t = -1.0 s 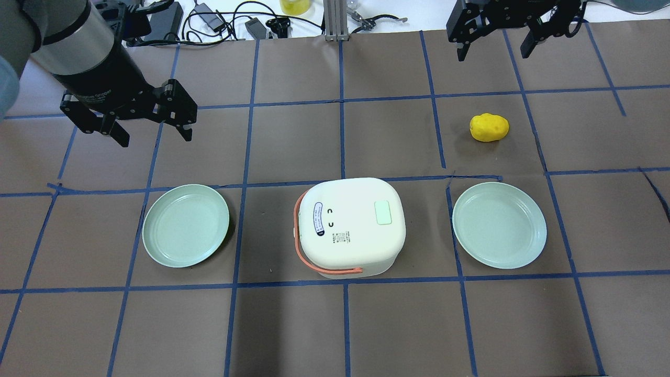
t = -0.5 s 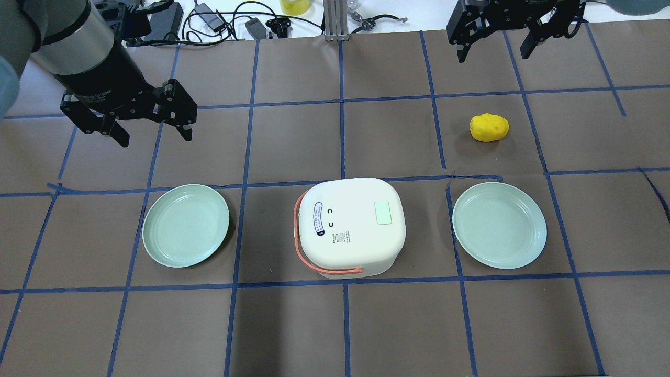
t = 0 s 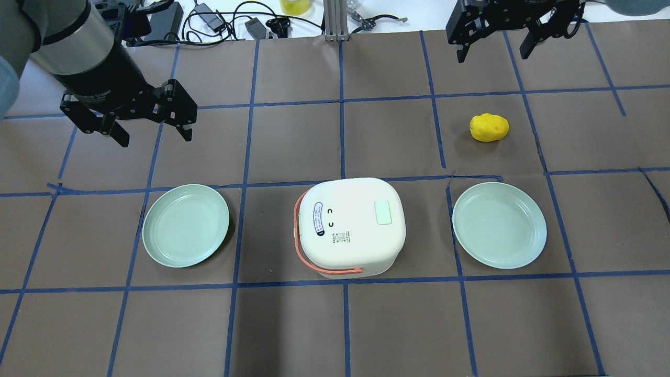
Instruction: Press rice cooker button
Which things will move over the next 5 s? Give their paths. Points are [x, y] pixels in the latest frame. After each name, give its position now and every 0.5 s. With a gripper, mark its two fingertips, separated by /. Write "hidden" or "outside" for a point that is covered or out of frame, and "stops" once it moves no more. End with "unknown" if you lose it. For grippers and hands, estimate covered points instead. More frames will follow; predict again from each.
robot's right gripper: [462, 58]/[521, 54] [462, 59]/[521, 56] [462, 61]/[520, 57] [471, 73]/[499, 71] [450, 114]/[450, 114] [410, 155]/[410, 155] [393, 193]/[393, 193] [387, 208]/[387, 208] stops

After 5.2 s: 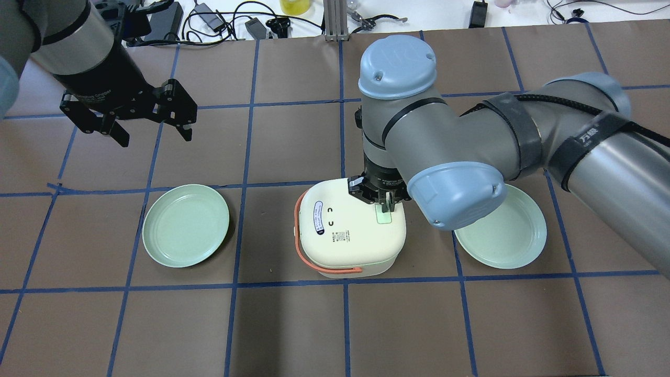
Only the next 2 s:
robot's right gripper: [381, 203]/[394, 202] [383, 163]/[433, 156] [426, 115]/[481, 108] [454, 90]/[510, 86] [458, 86]/[516, 85]

